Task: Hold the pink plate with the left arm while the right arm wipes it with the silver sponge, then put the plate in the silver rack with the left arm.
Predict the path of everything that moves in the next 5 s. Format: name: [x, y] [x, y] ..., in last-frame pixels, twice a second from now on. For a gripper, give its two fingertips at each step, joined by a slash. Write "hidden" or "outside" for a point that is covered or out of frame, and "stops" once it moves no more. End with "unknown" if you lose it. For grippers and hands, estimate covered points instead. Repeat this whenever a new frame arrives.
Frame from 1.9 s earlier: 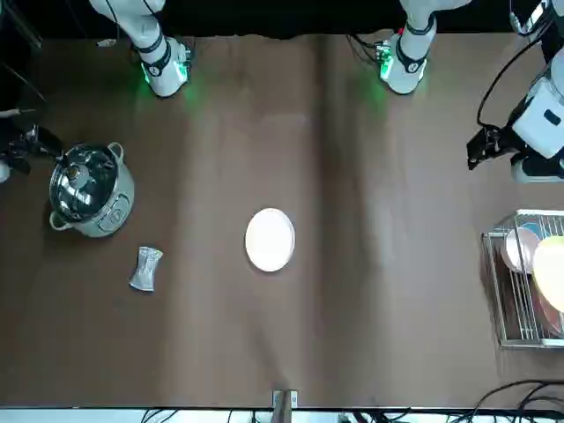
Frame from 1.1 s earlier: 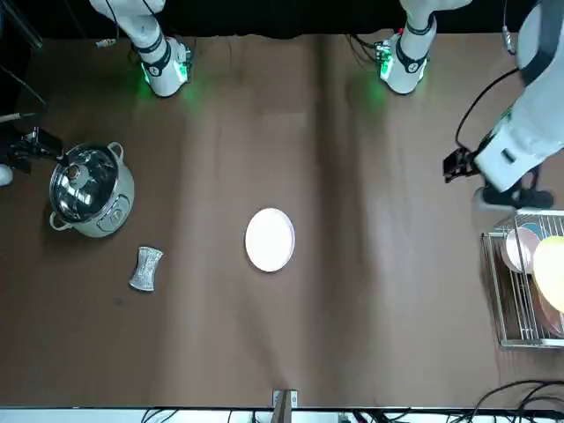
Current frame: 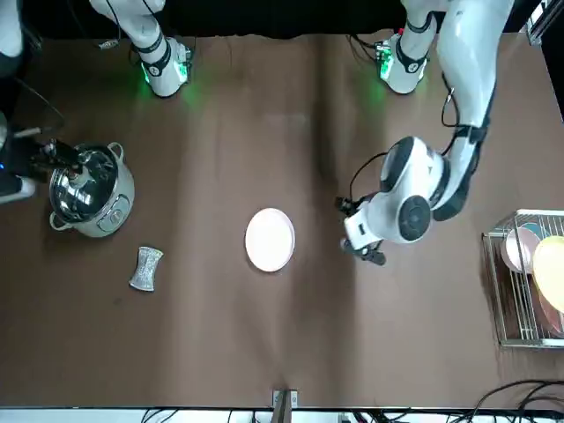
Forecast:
silver sponge: [146, 269] [146, 269] [146, 269] [146, 269] [146, 269] [146, 269] [146, 269] [148, 269] [155, 256] [185, 245] [220, 232]
left gripper: [81, 173]/[83, 167] [117, 215]/[116, 206] [137, 245]/[137, 238] [149, 264]/[147, 255] [156, 274]/[150, 262] [156, 275]/[149, 262] [155, 276]/[149, 263] [154, 272]/[151, 266] [161, 260]/[159, 255] [190, 248]/[189, 243] [225, 236]/[224, 231]
right gripper: [338, 208]/[336, 202] [307, 230]/[306, 222] [297, 239]/[297, 230] [289, 238]/[289, 229] [283, 233]/[282, 224] [285, 236]/[285, 228] [287, 240]/[287, 231] [285, 240]/[285, 232] [284, 238]/[283, 233] stops

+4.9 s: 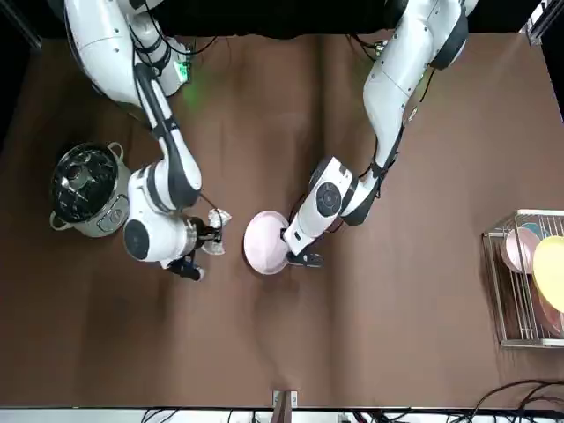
silver sponge: [216, 232] [251, 236] [259, 236] [266, 235] [271, 234] [263, 242] [264, 250] [270, 245] [272, 240] [262, 241] [241, 228]
left gripper: [220, 235]/[219, 231] [257, 237]/[257, 233] [265, 236]/[265, 232] [272, 236]/[272, 231] [277, 235]/[277, 231] [271, 243]/[271, 239] [272, 249]/[271, 245] [278, 246]/[277, 241] [279, 241]/[279, 236] [270, 244]/[269, 240] [248, 234]/[248, 229]

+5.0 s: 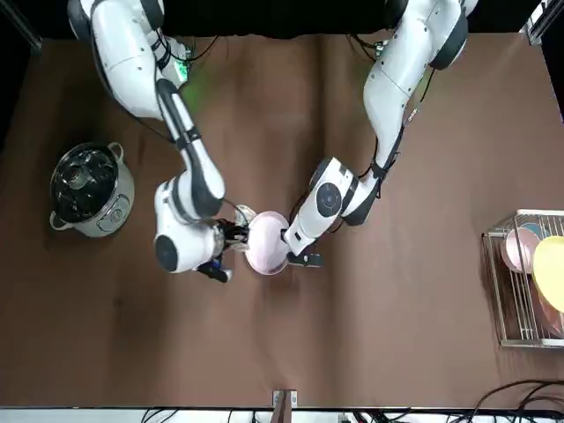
pink plate: [267, 243] [267, 243] [267, 243] [267, 243] [267, 245] [270, 248] [293, 244] [348, 241] [406, 252] [485, 262] [531, 268]
silver sponge: [241, 228] [185, 236] [150, 241] [151, 241] [151, 239] stops
left gripper: [248, 234]/[248, 229] [191, 242]/[190, 237] [156, 247]/[155, 242] [157, 248]/[155, 242] [158, 247]/[155, 238] [160, 247]/[155, 234] [155, 245]/[153, 233] [94, 222]/[92, 212] [71, 187]/[72, 180] [56, 172]/[57, 166] [58, 157]/[59, 151]
right gripper: [281, 237]/[281, 232] [281, 238]/[281, 233] [281, 240]/[281, 234] [280, 240]/[281, 235] [281, 240]/[281, 234] [285, 240]/[285, 235] [308, 237]/[308, 232] [370, 235]/[370, 230] [434, 241]/[433, 235] [515, 248]/[513, 243] [544, 254]/[544, 249]

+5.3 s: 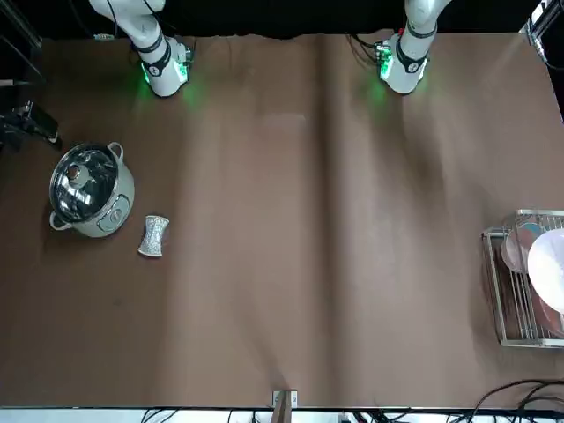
left gripper: [60, 147]/[61, 141] [61, 153]/[62, 147] [48, 156]/[50, 150] [49, 158]/[51, 151] stops
right gripper: [562, 258]/[562, 253] [562, 257]/[562, 252] [562, 256]/[562, 250] [562, 256]/[562, 250] [562, 259]/[562, 253] [562, 262]/[562, 256] [562, 266]/[562, 258] [562, 268]/[562, 257] [558, 265]/[555, 255] [544, 260]/[539, 251] [504, 251]/[500, 241]

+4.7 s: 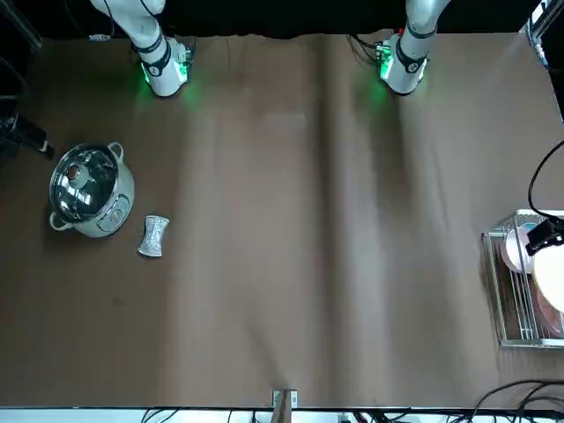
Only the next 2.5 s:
right gripper: [530, 256]/[526, 246] [481, 247]/[478, 237] [462, 237]/[460, 227] [462, 226]/[460, 216] [472, 217]/[470, 207] [474, 217]/[472, 207]

